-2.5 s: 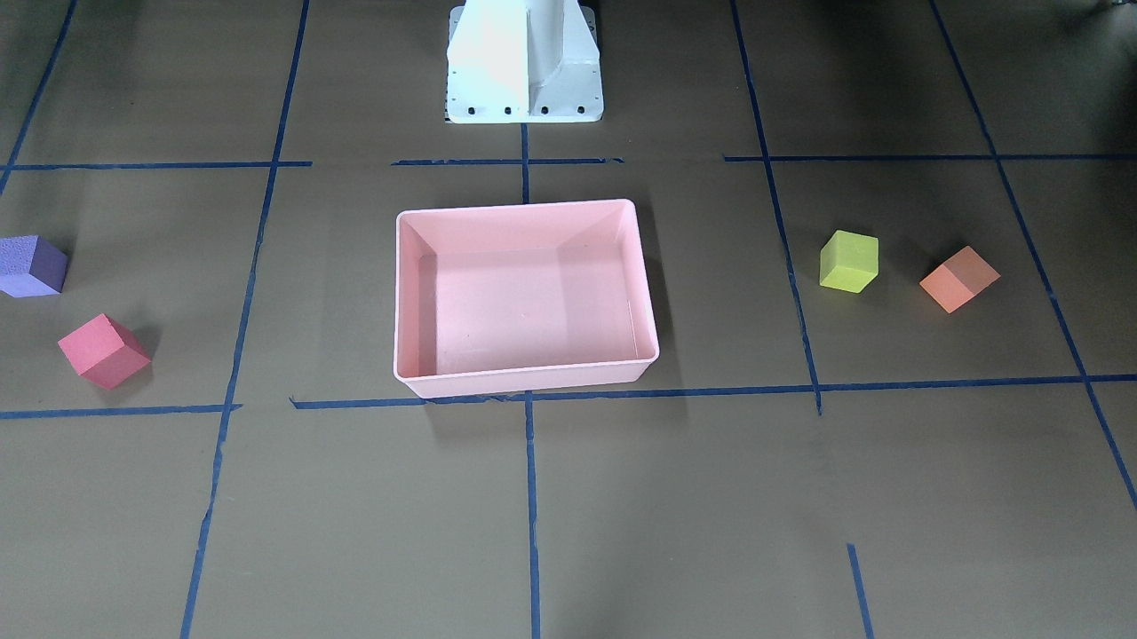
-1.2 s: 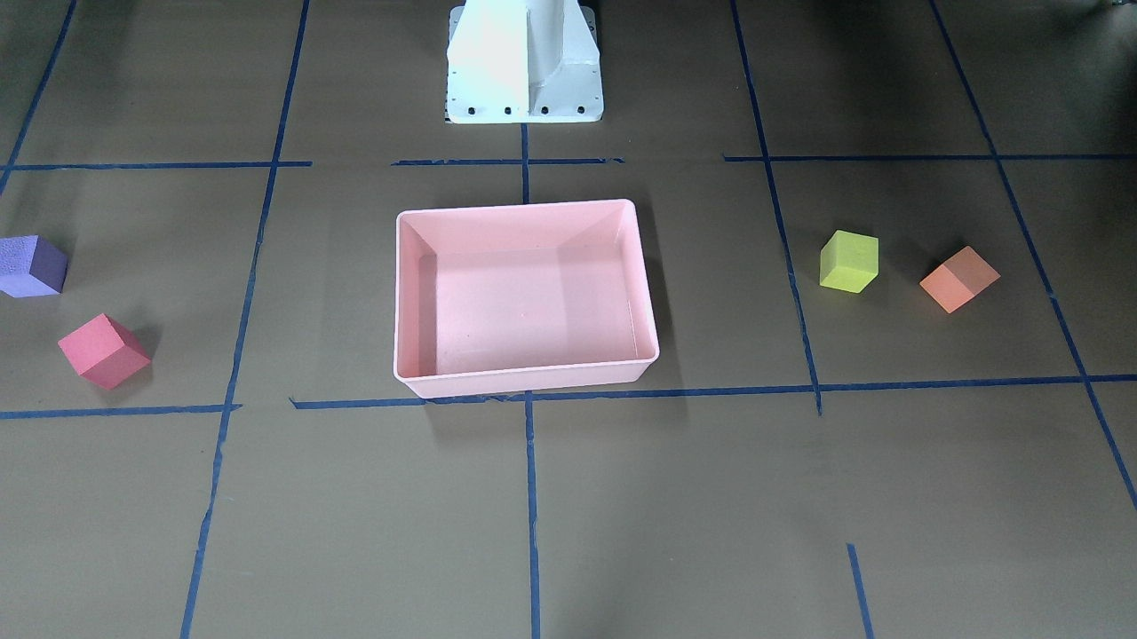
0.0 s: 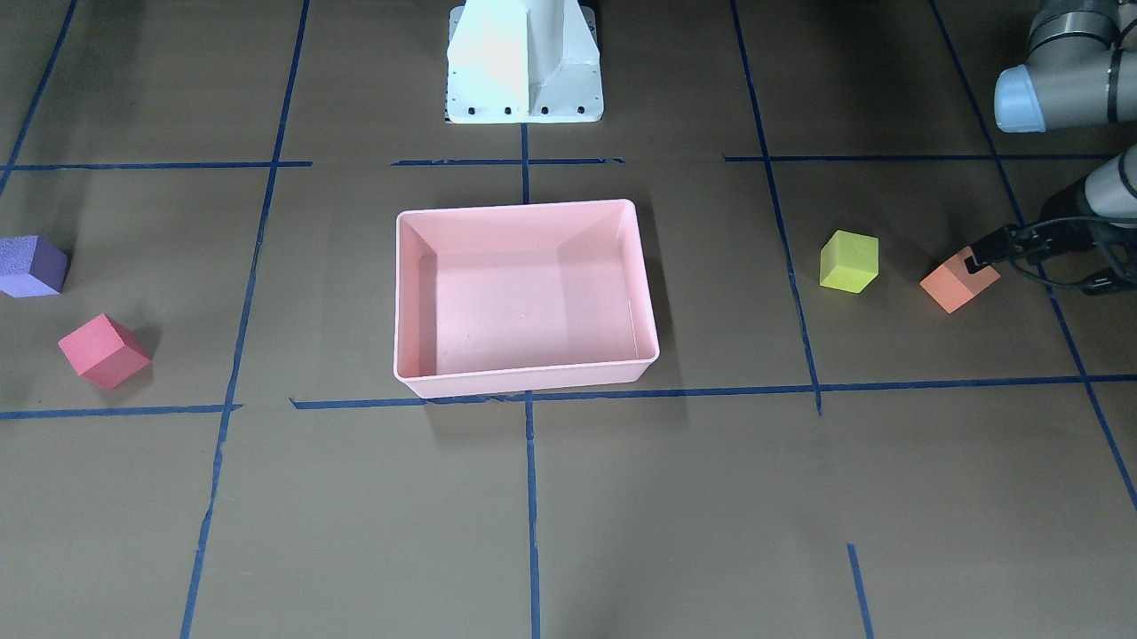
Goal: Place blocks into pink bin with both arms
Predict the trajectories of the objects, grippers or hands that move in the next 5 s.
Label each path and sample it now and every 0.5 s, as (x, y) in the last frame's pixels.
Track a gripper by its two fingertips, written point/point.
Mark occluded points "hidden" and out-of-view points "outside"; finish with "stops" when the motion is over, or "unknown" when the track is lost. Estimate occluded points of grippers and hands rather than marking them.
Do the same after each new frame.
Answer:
orange block: (959, 279) (959, 279) (960, 279) (920, 275) (799, 264) (677, 254) (610, 260) (570, 273) (562, 269) (554, 264) (549, 261)
robot's left gripper: (1023, 263)/(968, 270) (996, 263)/(943, 274) (983, 261)/(931, 272) (957, 270)/(926, 275) (888, 276)/(856, 282) (701, 235)/(667, 238) (614, 247)/(579, 249) (619, 252)/(558, 255) (618, 251)/(557, 253) (616, 249)/(555, 251) (632, 248)/(571, 250)
robot's right gripper: outside outside outside outside outside outside (38, 320)/outside (88, 338)/(13, 344) (129, 342)/(56, 372) (112, 338)/(41, 377) (99, 334)/(31, 374)

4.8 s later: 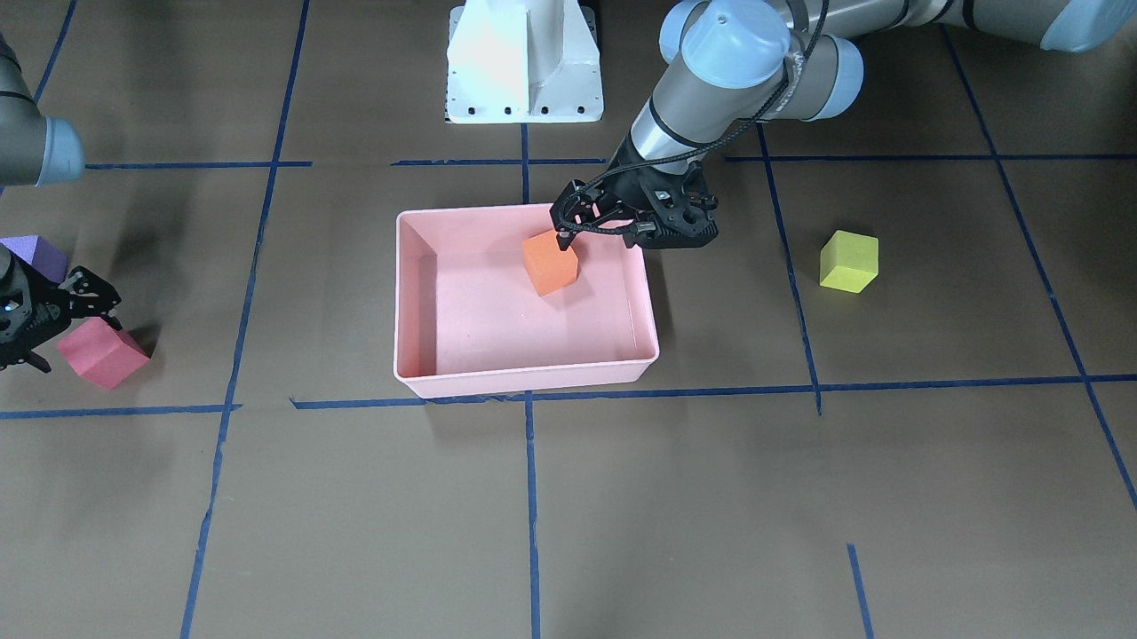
pinkish red block: (103, 351) (114, 346) (124, 341) (198, 322) (398, 277) (450, 269) (485, 264) stops
yellow block: (849, 261) (849, 261) (849, 261) (849, 261) (849, 261) (849, 261) (849, 261) (849, 261) (849, 261) (832, 260) (744, 255)
robot's left gripper: (619, 248)/(558, 250) (676, 252)/(617, 255) (781, 249)/(721, 244) (859, 246)/(800, 226) (893, 258)/(835, 232) (895, 266)/(835, 246) (888, 276)/(829, 260) (889, 280)/(830, 268) (875, 276)/(820, 266) (837, 272)/(803, 268) (734, 271)/(704, 268)
robot's right gripper: (101, 335)/(32, 376) (100, 345)/(54, 373) (117, 331)/(70, 357) (229, 301)/(181, 319) (412, 262)/(369, 274) (474, 240)/(423, 254) (476, 240)/(411, 258) (451, 257)/(383, 273) (337, 291)/(265, 298) (165, 276)/(99, 271) (44, 253)/outside

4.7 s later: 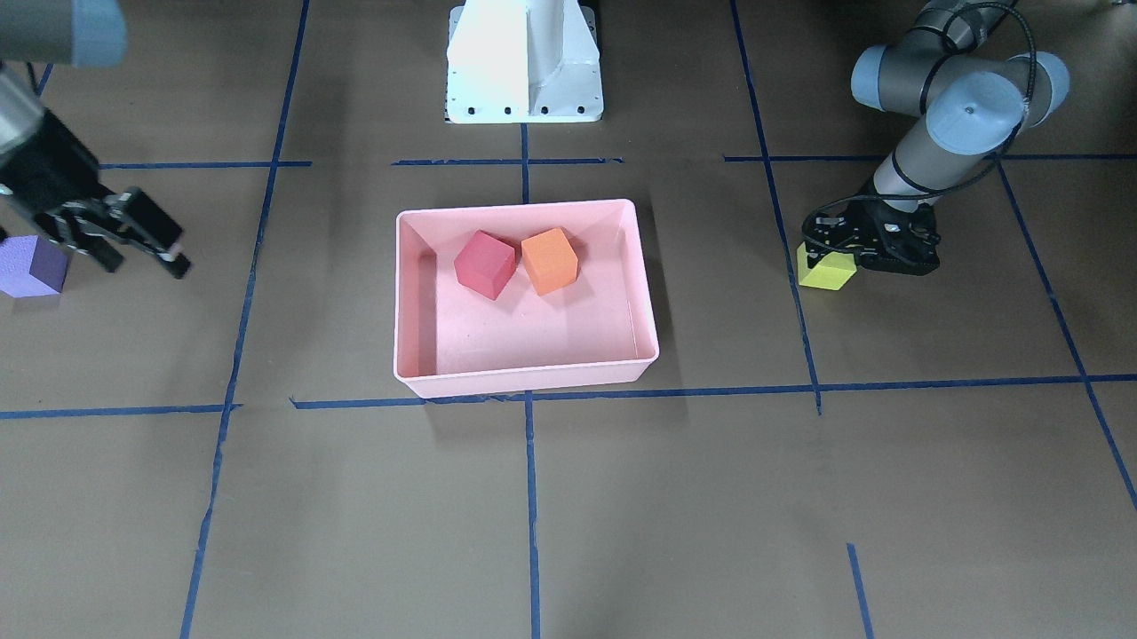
yellow block: (826, 259) (702, 253) (632, 261) (605, 280) (608, 304) (611, 328) stops
purple block: (28, 266) (28, 266) (28, 266) (28, 266) (28, 266) (28, 266) (28, 266) (28, 266) (36, 270) (46, 275) (87, 280)
robot's left gripper: (808, 273)/(777, 270) (698, 267)/(667, 262) (630, 268)/(596, 263) (631, 294)/(579, 288) (636, 299)/(575, 291) (636, 299)/(575, 291) (636, 298)/(574, 289) (634, 291)/(572, 280) (694, 279)/(633, 265) (816, 284)/(758, 270) (994, 278)/(931, 260)
robot's right gripper: (118, 269)/(51, 262) (18, 243)/outside outside outside outside outside (18, 261)/outside (18, 266)/outside (21, 266)/outside (25, 267)/outside (68, 285)/(28, 290)

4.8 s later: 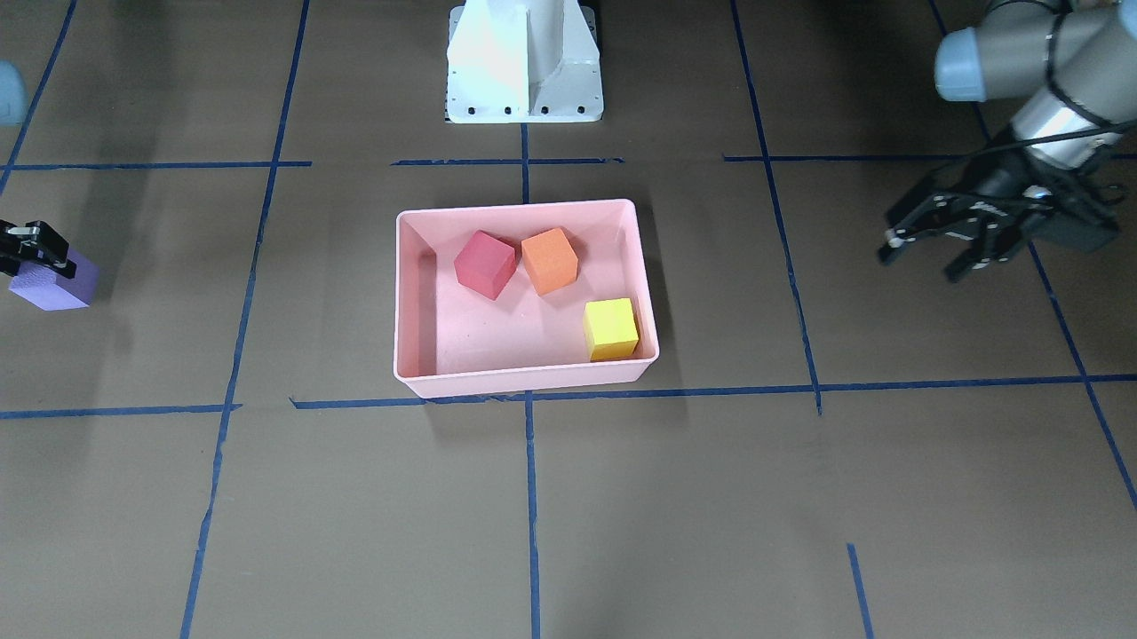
purple block: (53, 279) (154, 283) (254, 288) (329, 298) (391, 311) (453, 325) stops
robot's left gripper: (941, 282)/(880, 266) (1083, 275)/(1015, 256) outside/(1101, 255) outside/(1128, 259) outside/(1128, 261) outside/(1127, 260) outside/(1118, 246) outside/(1127, 243) outside outside outside
robot's right gripper: (52, 278)/(12, 282) (127, 294)/(89, 298) (302, 289)/(265, 288) (449, 250)/(410, 248) (496, 247)/(443, 244) (485, 262)/(419, 257) (355, 264)/(290, 256) (213, 246)/(142, 243) (9, 222)/outside outside outside

